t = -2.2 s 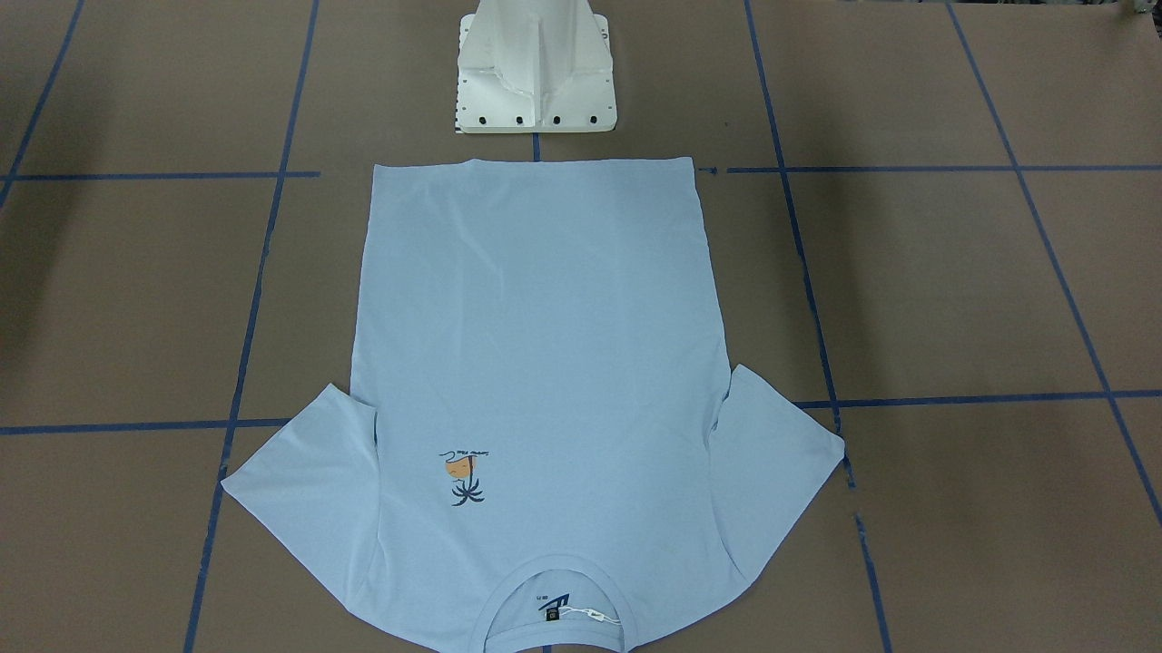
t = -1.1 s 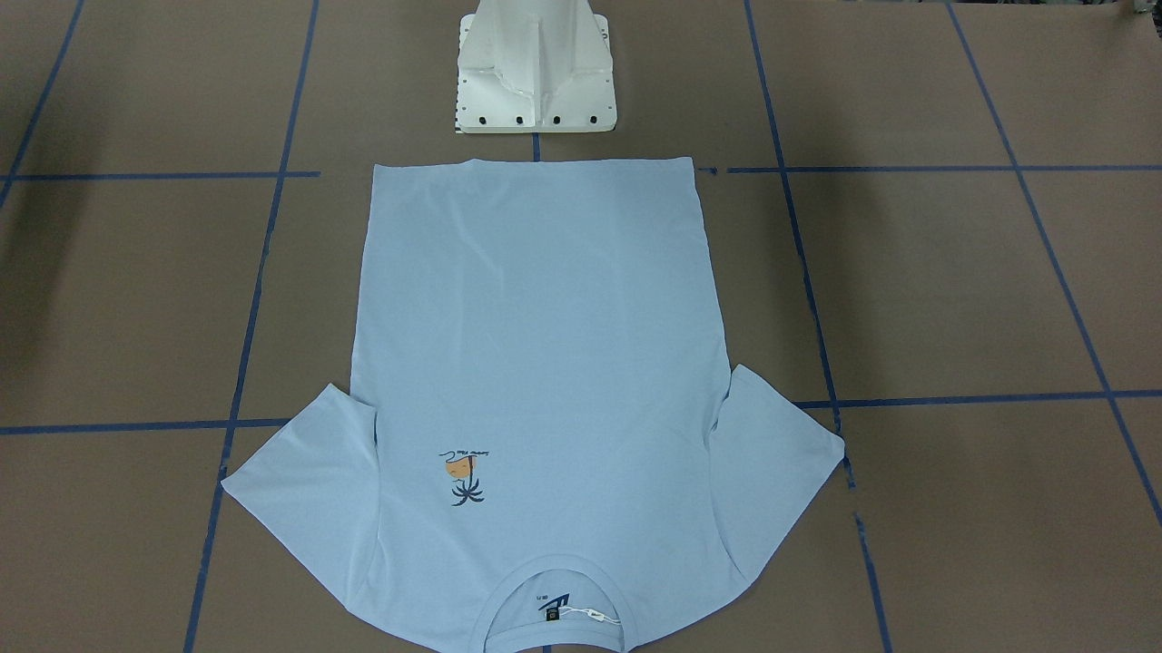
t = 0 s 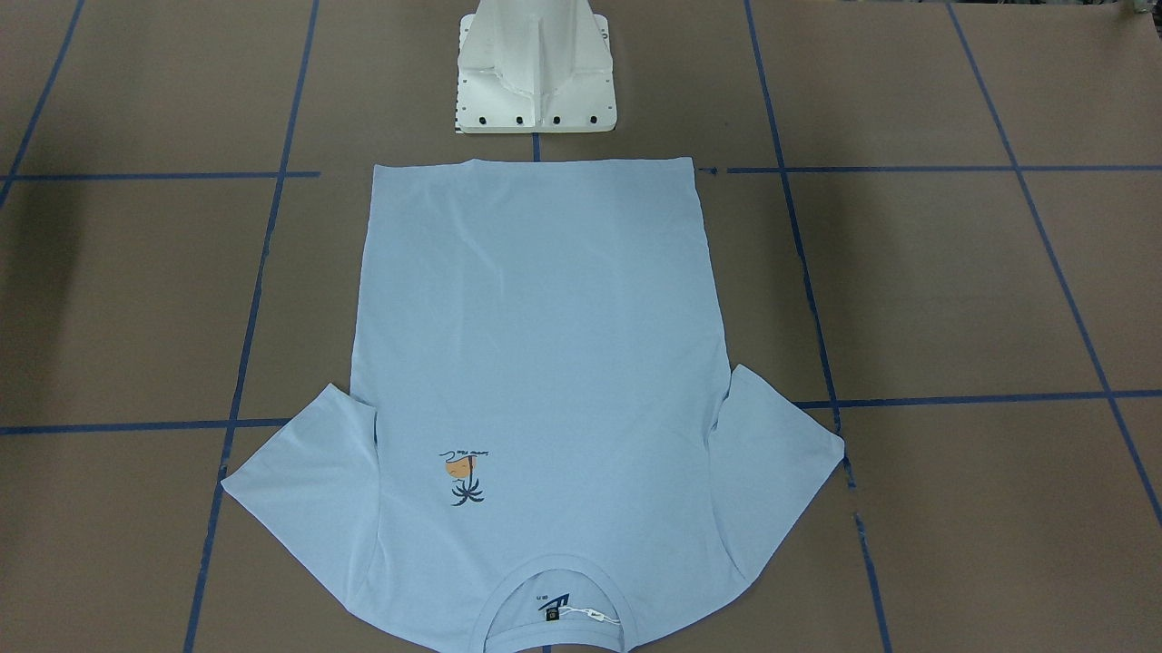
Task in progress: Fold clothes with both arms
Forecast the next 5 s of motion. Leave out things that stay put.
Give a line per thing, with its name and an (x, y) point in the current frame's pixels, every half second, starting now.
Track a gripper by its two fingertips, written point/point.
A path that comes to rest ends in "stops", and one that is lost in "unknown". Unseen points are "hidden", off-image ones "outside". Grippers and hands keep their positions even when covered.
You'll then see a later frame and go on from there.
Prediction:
robot's right gripper: outside (6, 421)/outside (208, 496)/(132, 508) (260, 496)/(196, 504) (262, 493)/(208, 499) (245, 497)/(241, 498) (280, 500)/(279, 500) (386, 484)/(385, 484) (434, 478)/(430, 478) (477, 474)/(433, 468) (444, 500)/(361, 495)

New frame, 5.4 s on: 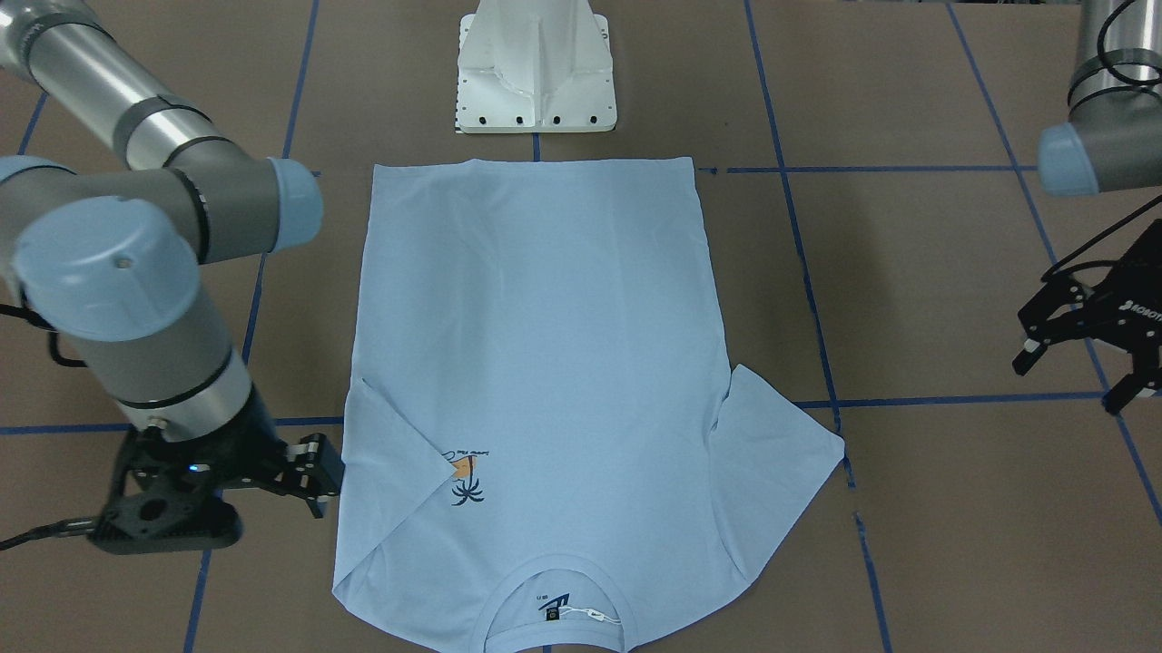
robot's left gripper: (1107, 403)/(1023, 367) (981, 450)/(905, 428) (876, 449)/(837, 445) (862, 457)/(832, 456) (849, 457)/(824, 457) (837, 453)/(818, 452) (819, 457)/(818, 457) (745, 450)/(744, 450) (663, 442)/(662, 442) (653, 445)/(651, 445) (677, 420)/(618, 415)
robot's right gripper: (322, 510)/(226, 516) (89, 491)/outside outside outside outside outside outside outside outside outside (44, 428)/outside

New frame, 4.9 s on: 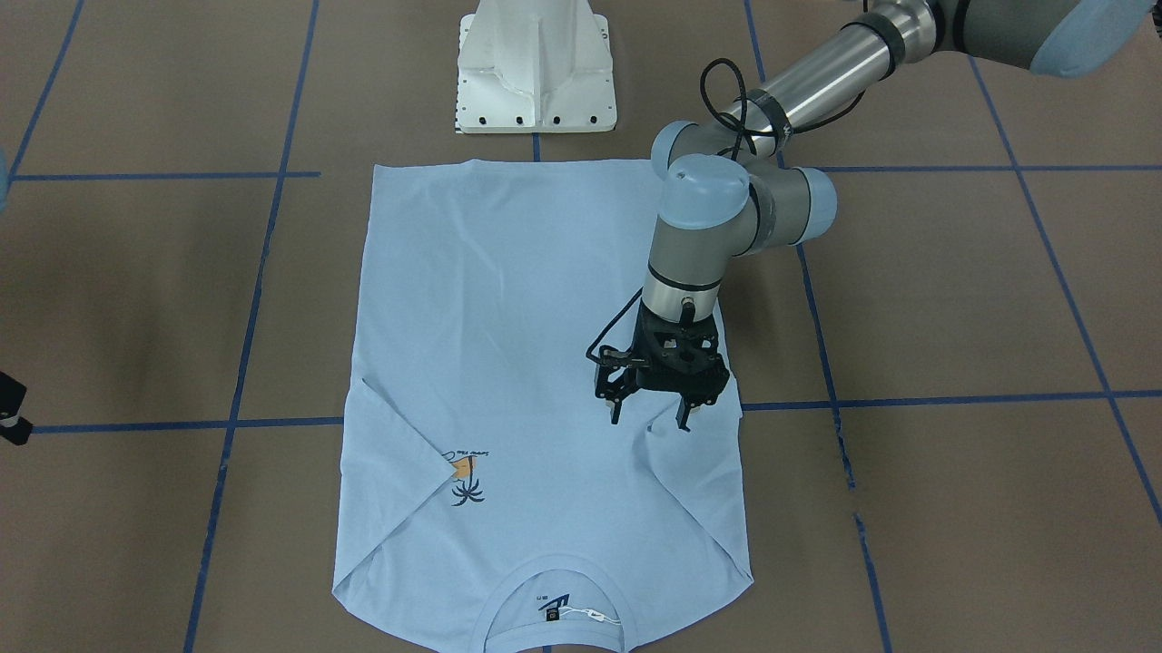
robot's left gripper: (672, 426)/(620, 422) (696, 356)/(629, 341) (712, 267)/(650, 250) (715, 201)/(660, 188) (702, 170)/(662, 167) (697, 168)/(667, 167) (692, 169)/(669, 168) (687, 169)/(672, 169) (675, 166)/(674, 166) stops
robot's right gripper: (26, 436)/outside (197, 327)/(125, 332) (325, 221)/(270, 219) (380, 167)/(340, 165) (378, 168)/(341, 163) (378, 169)/(339, 164) (378, 171)/(338, 166) (377, 172)/(338, 167) (383, 172)/(352, 166) (382, 171)/(355, 165) (392, 169)/(366, 163)

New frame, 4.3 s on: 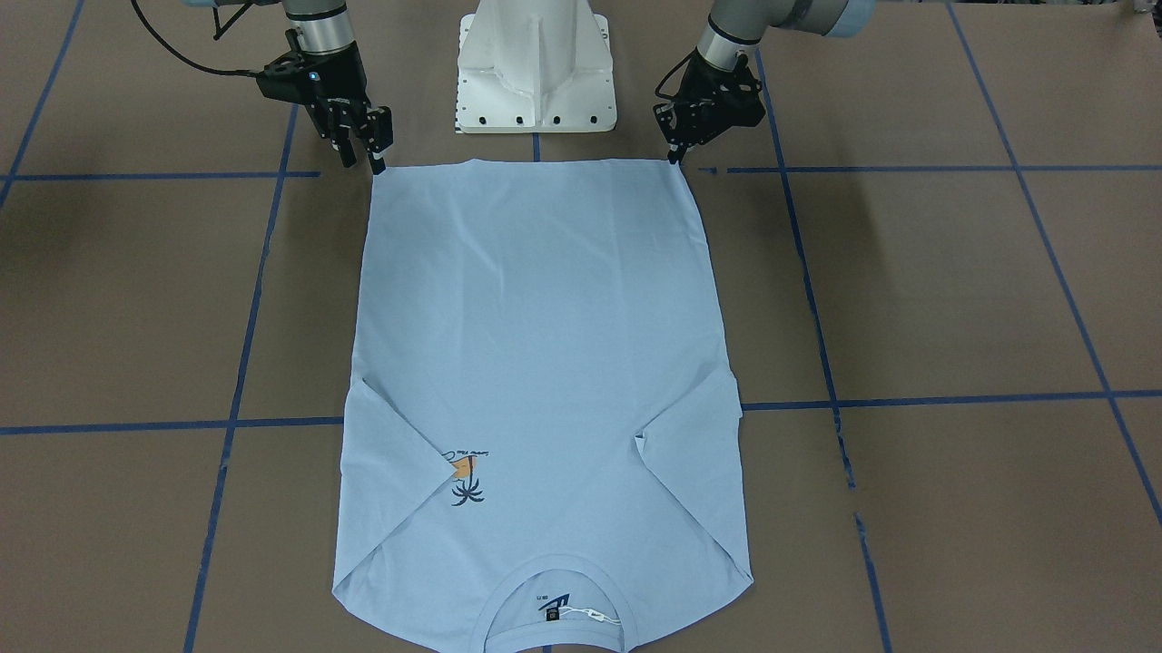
light blue T-shirt: (543, 414) (543, 414) (543, 414) (541, 410) (540, 405) (544, 382) (550, 356) (555, 350) (558, 371) (561, 388) (561, 388)
robot's left gripper: (671, 165)/(670, 165) (668, 164)/(668, 164) (669, 164)/(668, 164) (669, 164)/(668, 164) (658, 148)/(658, 148) (663, 26)/(662, 26) (684, 44)/(683, 44) (741, 186)/(741, 186) (753, 335)/(752, 335) (759, 417)/(758, 417) (759, 430)/(759, 430)
robot's right gripper: (381, 174)/(353, 167) (388, 169)/(361, 163) (393, 171)/(369, 165) (383, 174)/(375, 172) (370, 164)/(369, 164) (354, 79)/(353, 79) (364, 114)/(363, 114) (339, 251)/(338, 251) (334, 371)/(333, 370) (360, 461)/(359, 461) (361, 468)/(360, 467)

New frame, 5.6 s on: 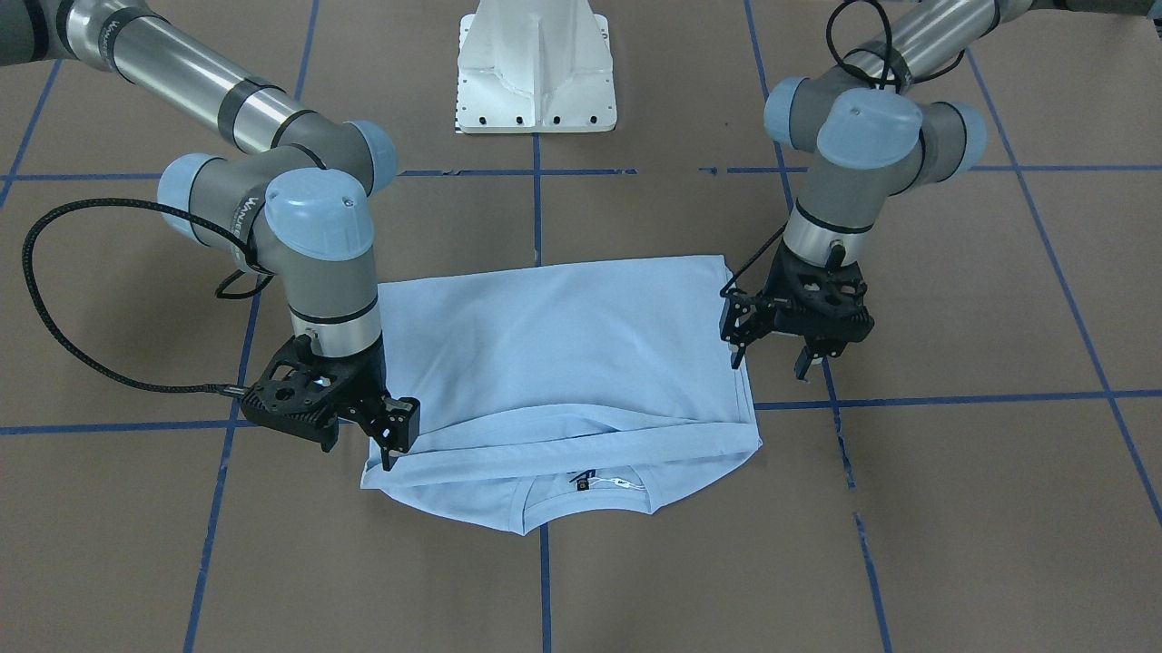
light blue T-shirt: (561, 388) (561, 388) (561, 388) (561, 388) (561, 388) (575, 398) (617, 429) (660, 460) (677, 470) (690, 477) (701, 483)
robot's left gripper: (791, 374)/(738, 365) (778, 282)/(717, 271) (742, 270)/(707, 267) (727, 264)/(699, 262) (710, 259)/(702, 258) (730, 277)/(730, 277) (826, 367)/(825, 367) (884, 519)/(884, 519) (934, 578)/(933, 578) (951, 562)/(900, 551) (953, 547)/(871, 527)
robot's right gripper: (387, 465)/(335, 449) (396, 459)/(325, 440) (395, 459)/(324, 440) (390, 459)/(320, 440) (388, 458)/(318, 438) (388, 457)/(318, 437) (387, 456)/(317, 437) (387, 452)/(316, 433) (383, 441)/(312, 424) (429, 448)/(361, 431) (517, 455)/(466, 433)

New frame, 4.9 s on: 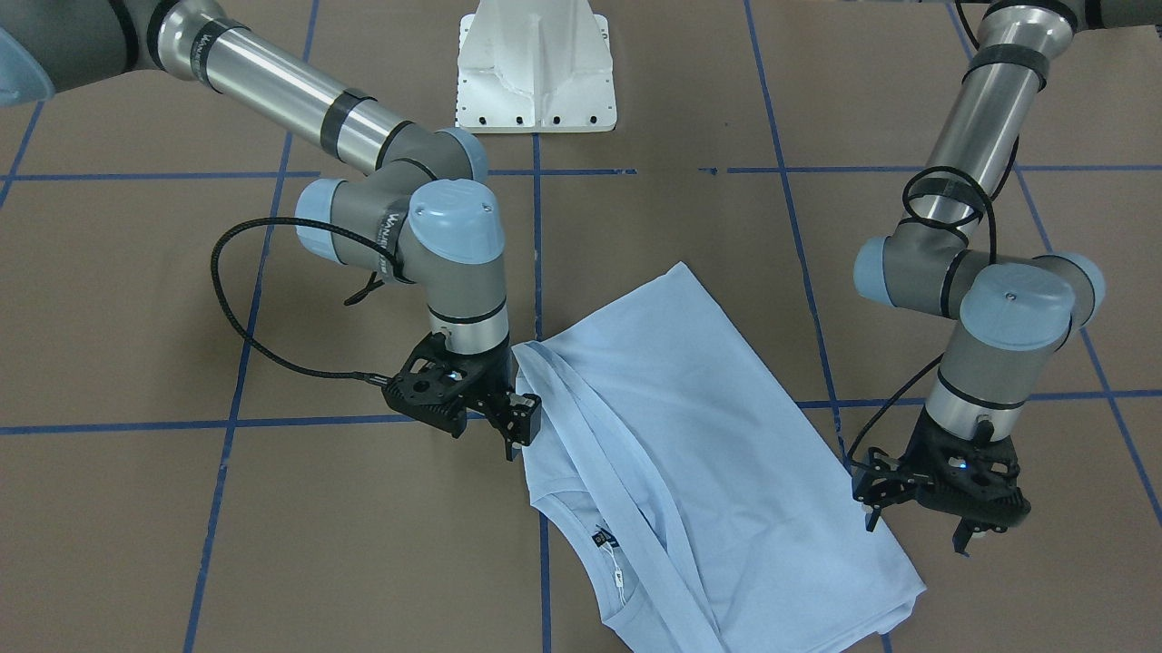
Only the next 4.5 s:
light blue T-shirt: (701, 483) (701, 483) (701, 483) (677, 469) (632, 444) (588, 419) (556, 386) (537, 366) stops
robot's right gripper: (512, 456)/(458, 434) (544, 441)/(499, 423) (548, 434)/(510, 420) (543, 428)/(524, 421) (514, 401)/(513, 401) (454, 302)/(453, 302) (428, 242)/(425, 241) (468, 226)/(415, 227) (476, 202)/(418, 212) (472, 197)/(431, 206)

